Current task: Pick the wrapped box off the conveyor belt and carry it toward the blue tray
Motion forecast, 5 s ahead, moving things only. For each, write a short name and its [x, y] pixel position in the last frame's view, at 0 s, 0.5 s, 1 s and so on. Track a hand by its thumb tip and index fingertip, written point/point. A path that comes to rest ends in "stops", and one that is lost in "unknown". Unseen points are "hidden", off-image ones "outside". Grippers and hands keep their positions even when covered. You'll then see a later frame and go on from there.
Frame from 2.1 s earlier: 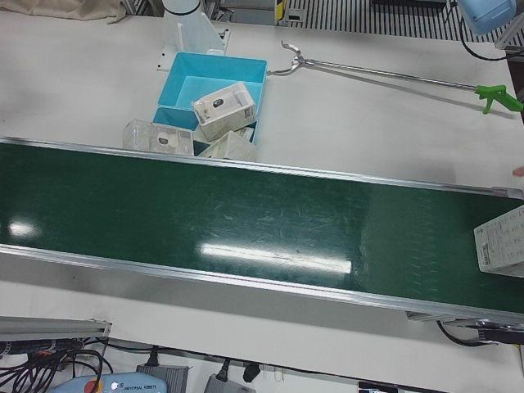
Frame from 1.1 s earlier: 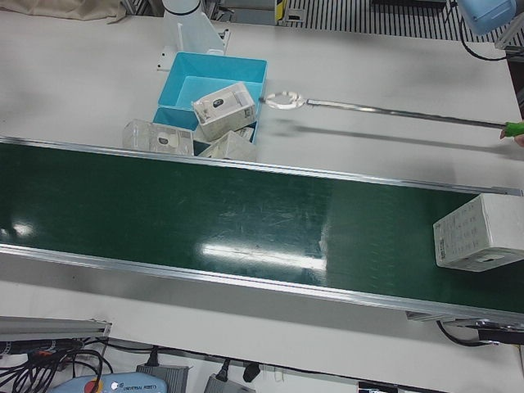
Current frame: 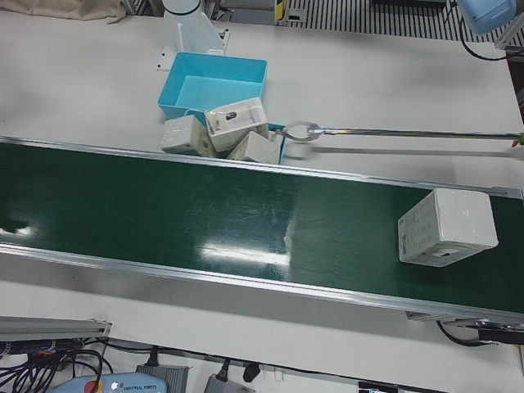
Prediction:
large wrapped white box: [446, 228] [423, 225] [400, 222] [380, 220] [361, 218] [341, 216] [322, 213] [298, 211] [275, 208] [254, 206] [233, 203]
blue plastic tray: [214, 92] [214, 92] [214, 92] [213, 93] [213, 96] [209, 114] [206, 133] [205, 138] stops
blue plastic tray: [231, 149] [300, 124] [370, 98] [385, 93] [385, 93] [385, 93] [385, 93] [385, 93] [404, 96] [439, 102] [475, 109]
small wrapped white box: [237, 124] [304, 91] [372, 59] [386, 52] [386, 52] [386, 52] [386, 52] [386, 52] [411, 56] [456, 63] [501, 70]
small wrapped white box: [254, 155] [316, 125] [379, 96] [392, 89] [392, 89] [392, 89] [392, 89] [392, 89] [411, 92] [445, 97] [480, 102]
small wrapped white box: [188, 139] [271, 110] [354, 82] [373, 75] [373, 75] [373, 75] [373, 75] [373, 75] [395, 77] [436, 81] [477, 84]
small wrapped white box: [255, 142] [329, 113] [404, 83] [420, 77] [420, 77] [420, 77] [420, 77] [420, 77] [439, 83] [473, 93] [508, 104]
metal reacher tool with green handle: [426, 134] [465, 89] [503, 44] [446, 75] [363, 128] [366, 142] [371, 156] [405, 172] [424, 179] stops
human hand: [522, 133]/[513, 147] outside outside outside [483, 133]/[475, 151] [487, 144]/[479, 164] [491, 155]/[484, 177] [507, 147]/[505, 165] outside outside outside

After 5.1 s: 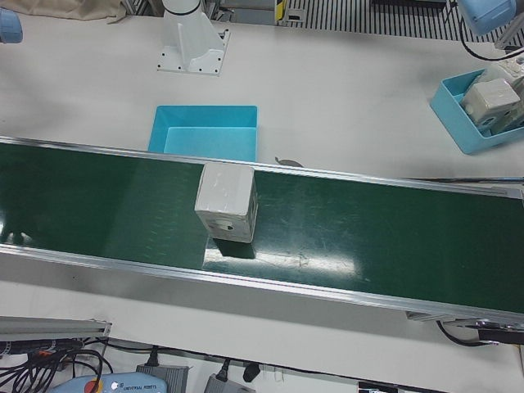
large wrapped white box: [227, 202] [206, 200] [185, 198] [166, 195] [146, 193] [127, 191] [108, 188] [95, 180] [85, 169] [74, 159] [99, 133]
blue plastic tray: [485, 111] [478, 80] [464, 61] [415, 87] [404, 93] [404, 93] [404, 93] [373, 91] [331, 89] [290, 86] [275, 86]
small wrapped white box: [514, 72] [492, 94] [473, 115] [475, 135] [475, 140] stops
small wrapped white box: [490, 103] [456, 122] [428, 138] [427, 143] stops
small wrapped white box: [489, 85] [479, 138] [467, 181] [447, 179] [443, 179] stops
small wrapped white box: [517, 106] [504, 131] [496, 155] [515, 174] [518, 173] [517, 167] [516, 161] [516, 164] [517, 169] [518, 175] [518, 175]
metal reacher tool with green handle: [424, 179] [424, 179] [424, 179] [424, 179] [429, 164] [436, 144] [442, 124] [429, 110] [410, 97] [390, 84] [399, 73]
human hand: outside outside outside outside outside outside outside outside outside [507, 78]/[488, 107] [512, 80]/[498, 106]
five-fingered robot hand: outside outside outside outside outside outside [58, 140]/[35, 225] [59, 138]/[43, 212] [61, 134]/[53, 194] [62, 131]/[64, 176] [89, 110]/[90, 147]

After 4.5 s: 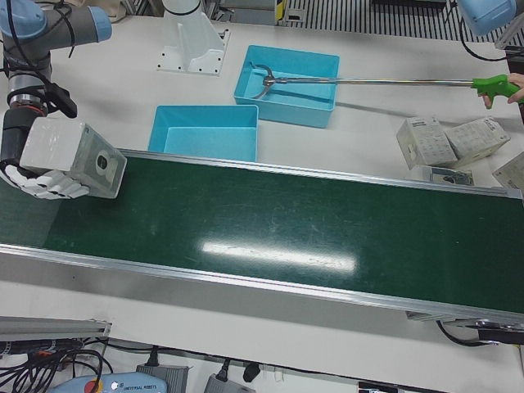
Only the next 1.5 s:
large wrapped white box: [74, 158] [101, 131] [127, 105] [144, 88]
blue plastic tray: [287, 86] [274, 86] [260, 87] [251, 87]
metal reacher tool with green handle: [389, 83] [400, 72] [411, 62] [418, 56]
human hand: [507, 78]/[488, 107] [513, 80]/[499, 106] [519, 82]/[510, 105] [522, 84]/[517, 105]
five-fingered robot hand: [62, 131]/[65, 174] [91, 108]/[92, 145] [120, 86]/[118, 116] [138, 72]/[135, 98]

